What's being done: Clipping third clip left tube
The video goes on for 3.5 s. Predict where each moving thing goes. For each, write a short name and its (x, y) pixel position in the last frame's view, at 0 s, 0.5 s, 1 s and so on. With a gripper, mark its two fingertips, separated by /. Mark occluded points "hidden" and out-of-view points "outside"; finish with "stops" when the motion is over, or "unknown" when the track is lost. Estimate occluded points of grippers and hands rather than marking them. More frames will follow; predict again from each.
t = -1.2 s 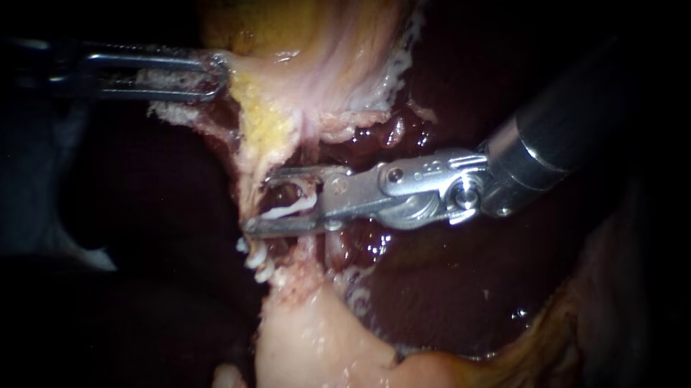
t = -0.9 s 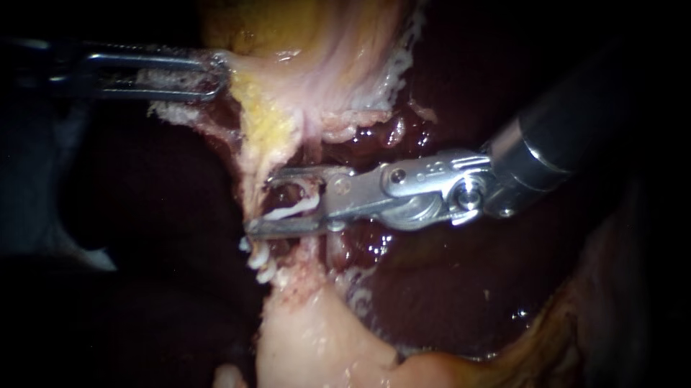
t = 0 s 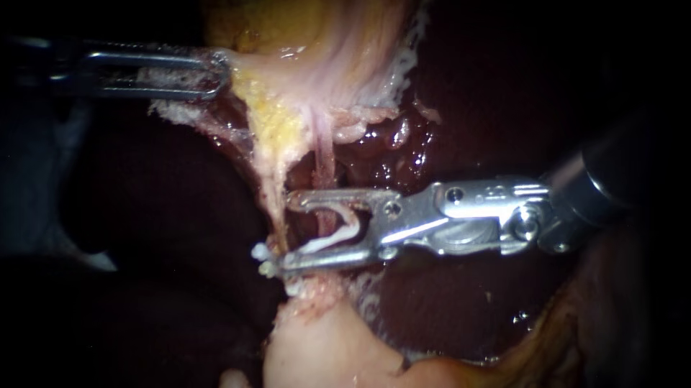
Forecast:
white surgical clip: (327, 228) (309, 237) (291, 245) (273, 252) (258, 236) (258, 206) (263, 201) (258, 200)
pale yellowish tissue tube: (278, 221) (274, 222) (270, 223) (264, 223) (263, 222) (272, 220) (279, 219) (278, 220)
right gripper: (289, 198)/(262, 268) (271, 210)/(254, 277) (252, 222)/(245, 285) (231, 230)/(229, 290) (216, 213)/(210, 272) (214, 182)/(205, 242) (216, 172)/(205, 235) (206, 183)/(201, 214)

